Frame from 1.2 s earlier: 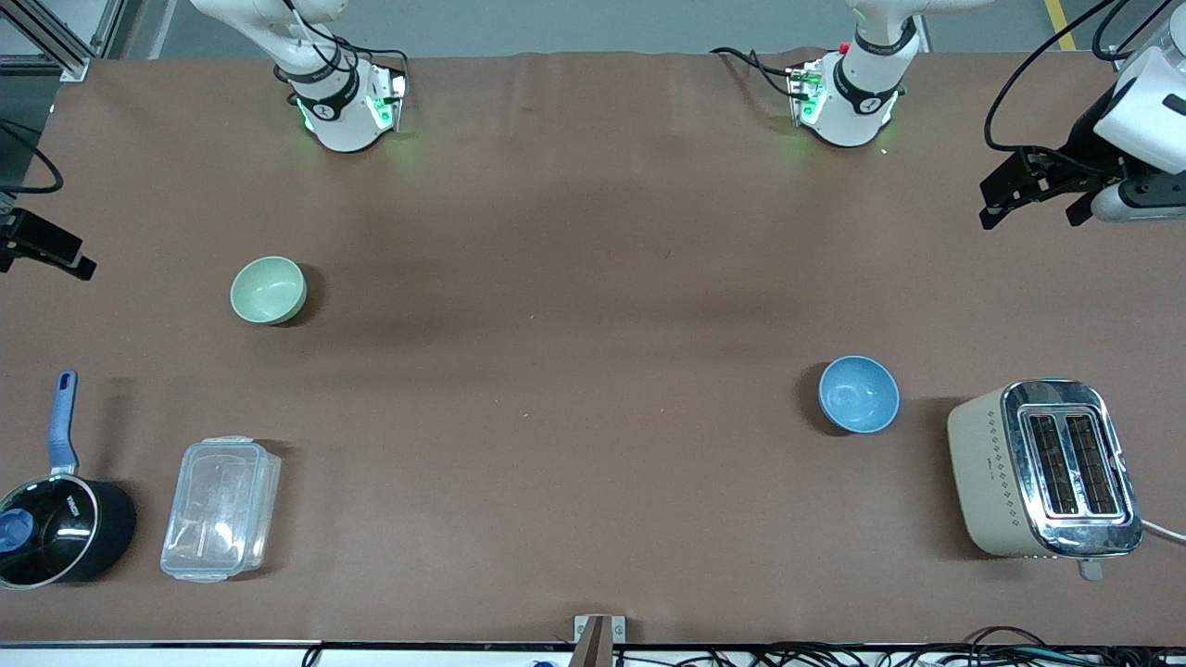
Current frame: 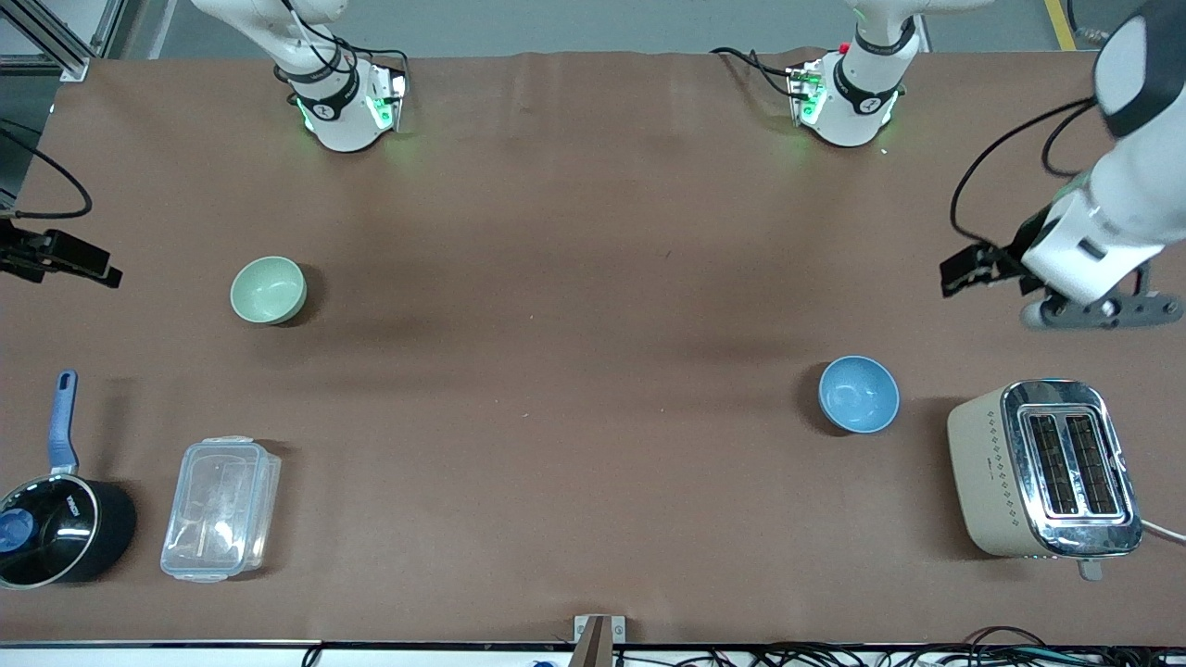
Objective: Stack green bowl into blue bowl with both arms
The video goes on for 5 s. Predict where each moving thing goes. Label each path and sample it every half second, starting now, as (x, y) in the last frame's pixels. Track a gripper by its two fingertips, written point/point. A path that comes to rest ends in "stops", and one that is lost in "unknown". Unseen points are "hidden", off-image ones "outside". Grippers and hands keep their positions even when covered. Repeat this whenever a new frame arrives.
green bowl: (269, 291) (269, 291) (269, 291) (269, 291) (269, 291) (269, 291) (269, 291) (270, 288) (274, 282) (287, 289) (300, 297)
blue bowl: (858, 395) (858, 395) (858, 395) (856, 395) (853, 395) (831, 393) (784, 388) (669, 360) (571, 328) (562, 327) (561, 327)
robot's left gripper: (946, 292)/(1017, 290) (891, 362)/(950, 360) (869, 384)/(915, 381) (867, 391)/(904, 390) (865, 392)/(896, 391) (878, 393)/(881, 393) (834, 392)/(837, 392) (675, 348)/(678, 348) (601, 324)/(604, 324) (593, 327)/(596, 327) (586, 333)/(605, 331)
robot's right gripper: (46, 276)/(116, 281) (92, 268)/(150, 270) (148, 267)/(196, 271) (186, 268)/(230, 274) (202, 282)/(243, 289) (207, 286)/(248, 292) (216, 283)/(254, 289) (229, 281)/(259, 285) (246, 276)/(250, 277) (203, 275)/(205, 276) (170, 288)/(172, 288)

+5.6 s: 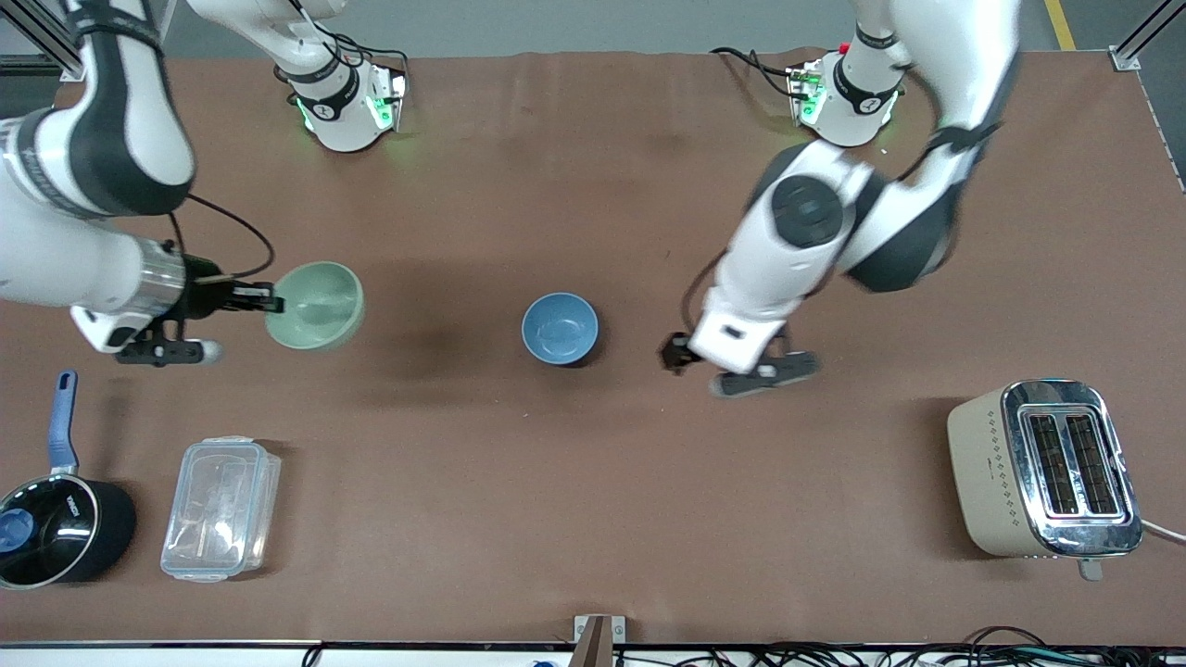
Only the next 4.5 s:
green bowl: (315, 306) (459, 319) (541, 320) (548, 324) (555, 325) stops
robot's left gripper: (673, 368)/(730, 354) (907, 366)/(977, 347) (997, 291)/(1075, 275) (1028, 231)/(1110, 222) (1021, 220)/(1102, 211) (984, 217)/(1062, 213) stops
robot's right gripper: (276, 305)/(278, 305) (433, 314)/(435, 315) (507, 314)/(509, 314) (514, 316)/(516, 317) (519, 315)/(522, 315) (517, 316)/(529, 318) (485, 315)/(531, 323) (344, 326)/(399, 337) (152, 333)/(220, 343) outside/(75, 267)

